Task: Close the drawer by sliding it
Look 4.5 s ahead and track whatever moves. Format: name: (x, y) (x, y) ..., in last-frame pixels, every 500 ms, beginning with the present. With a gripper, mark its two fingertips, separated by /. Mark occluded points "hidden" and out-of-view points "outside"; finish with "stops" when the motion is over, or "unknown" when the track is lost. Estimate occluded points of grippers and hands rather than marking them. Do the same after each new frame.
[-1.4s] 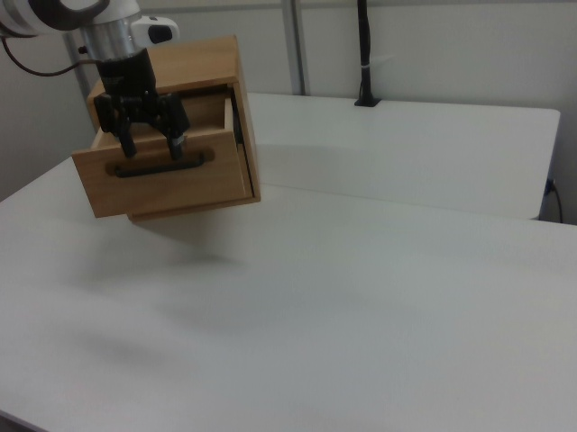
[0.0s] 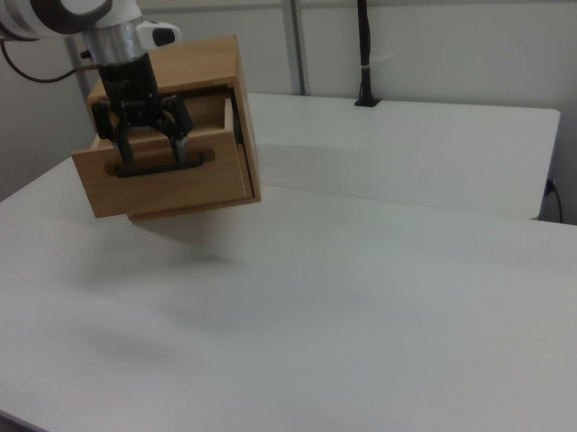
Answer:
wooden drawer with black handle: (163, 151) (163, 151) (165, 144) (166, 138) (167, 130) (169, 122) (170, 114) stops
gripper: (180, 160)/(133, 162) (173, 178)/(140, 180) (171, 179)/(169, 179) (178, 167)/(178, 167) (179, 149)/(179, 149) (183, 139)/(183, 139) (183, 131)/(183, 131) (189, 128)/(189, 128) (171, 156)/(161, 144) (142, 149)/(118, 136)

